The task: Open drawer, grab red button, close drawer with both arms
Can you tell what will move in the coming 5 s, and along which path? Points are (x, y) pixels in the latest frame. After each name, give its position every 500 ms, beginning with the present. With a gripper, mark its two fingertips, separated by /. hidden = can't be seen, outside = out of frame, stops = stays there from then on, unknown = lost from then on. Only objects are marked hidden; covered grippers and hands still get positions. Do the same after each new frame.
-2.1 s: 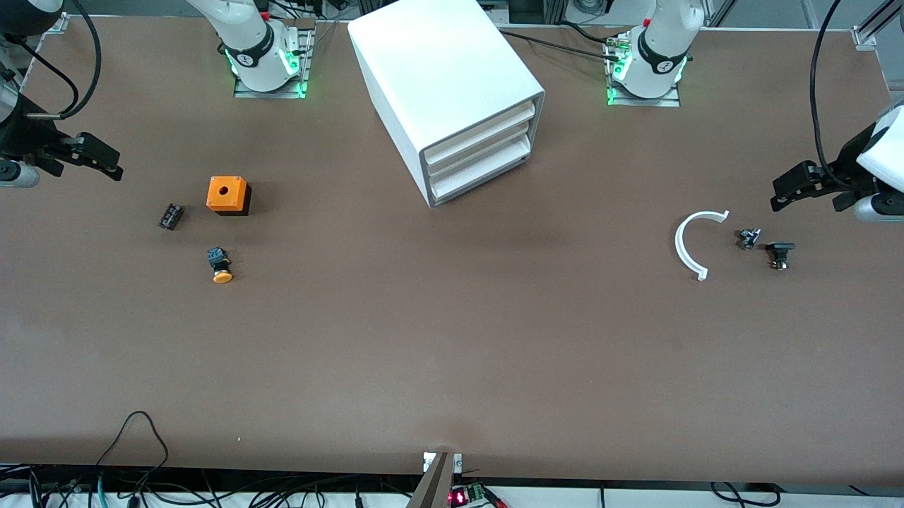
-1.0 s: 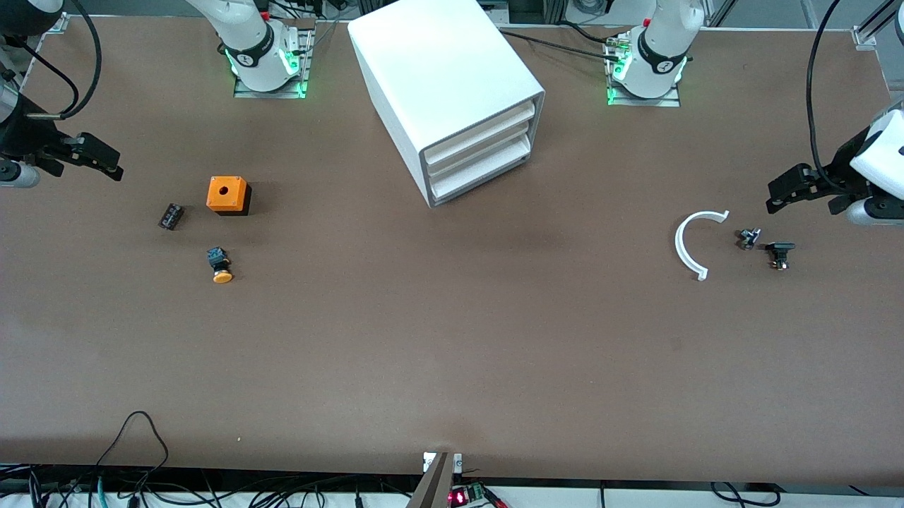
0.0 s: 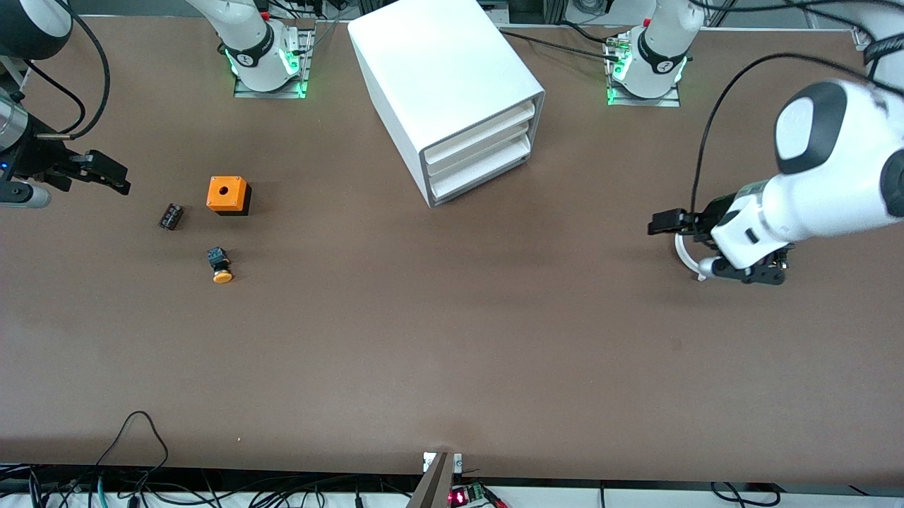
red push button: hidden hidden hidden hidden hidden hidden (498, 190) (507, 210) stops
white drawer: (460, 109) (460, 109) (460, 109) (460, 109) (460, 109) (466, 119) (495, 169) (506, 188) stops
robot's left gripper: (649, 230)/(690, 237) (577, 230)/(609, 233) (527, 191)/(548, 198) (501, 152)/(519, 164) (494, 136)/(507, 146) (498, 139)/(501, 142) (542, 205)/(545, 208) (555, 230)/(568, 239) (615, 279)/(641, 290) (664, 271)/(698, 287) (754, 218)/(803, 226)
robot's right gripper: (71, 187)/(125, 190) (87, 189)/(141, 191) (121, 205)/(174, 203) (164, 232)/(216, 225) (229, 253)/(277, 242) (283, 258)/(328, 241) (337, 254)/(380, 231) (426, 238)/(456, 200) (473, 228)/(479, 185) (494, 229)/(493, 189) (497, 227)/(494, 189)

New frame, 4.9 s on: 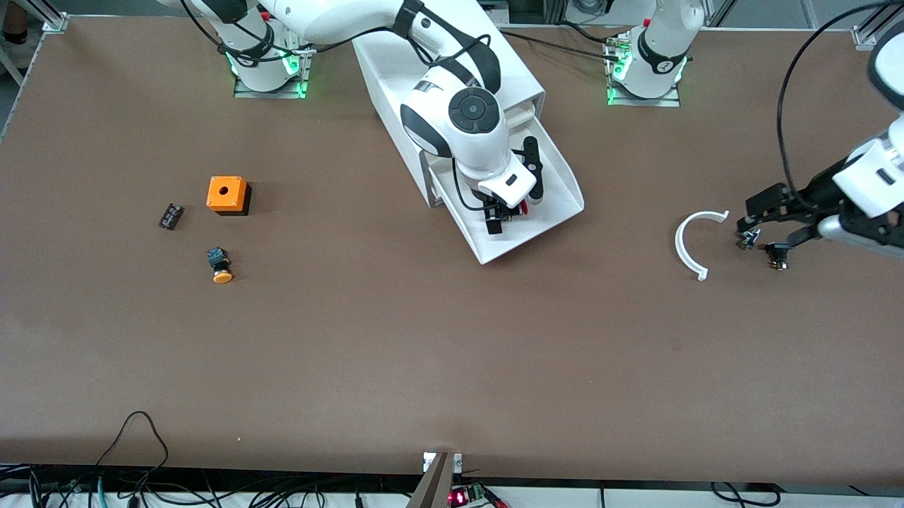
red push button: (507, 210) (507, 210) (506, 211) (504, 212) (476, 223) (344, 272) (286, 285) (276, 275) (272, 270) (278, 272) (283, 273)
white drawer: (506, 188) (506, 188) (506, 188) (506, 188) (506, 188) (506, 188) (503, 183) (497, 176) (489, 163) (477, 140) (465, 117)
robot's left gripper: (740, 228)/(786, 242) (775, 204)/(830, 197) (777, 203)/(830, 190) (777, 203)/(830, 190) (751, 223)/(801, 209) (626, 266)/(665, 246) (571, 280)/(603, 258) (539, 264)/(571, 245) (496, 219)/(532, 208) (477, 178)/(513, 172) (474, 174)/(510, 169)
robot's right gripper: (496, 227)/(493, 189) (497, 226)/(494, 191) (498, 220)/(496, 199) (505, 219)/(504, 202) (466, 236)/(474, 218) (313, 280)/(334, 271) (249, 275)/(268, 273) (259, 265)/(276, 263) (258, 260)/(278, 258) (231, 265)/(272, 262) (201, 262)/(248, 262)

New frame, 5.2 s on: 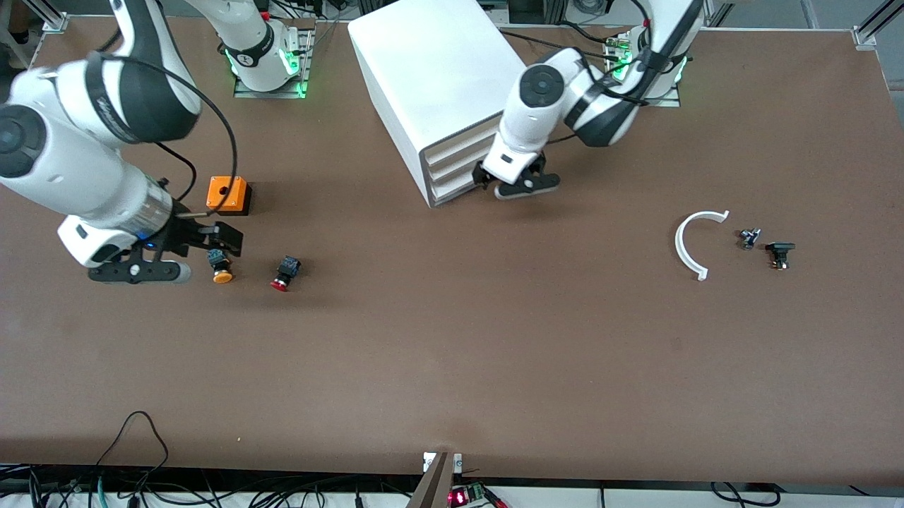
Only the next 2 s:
robot's left gripper: (484, 186)/(520, 179) (579, 252)/(613, 234) (681, 239)/(728, 227) (746, 220)/(801, 212) (766, 215)/(824, 213)
robot's right gripper: (187, 252)/(236, 252) (153, 229)/(207, 230) (98, 228)/(152, 237) (77, 196)/(132, 203) (85, 176)/(139, 181)

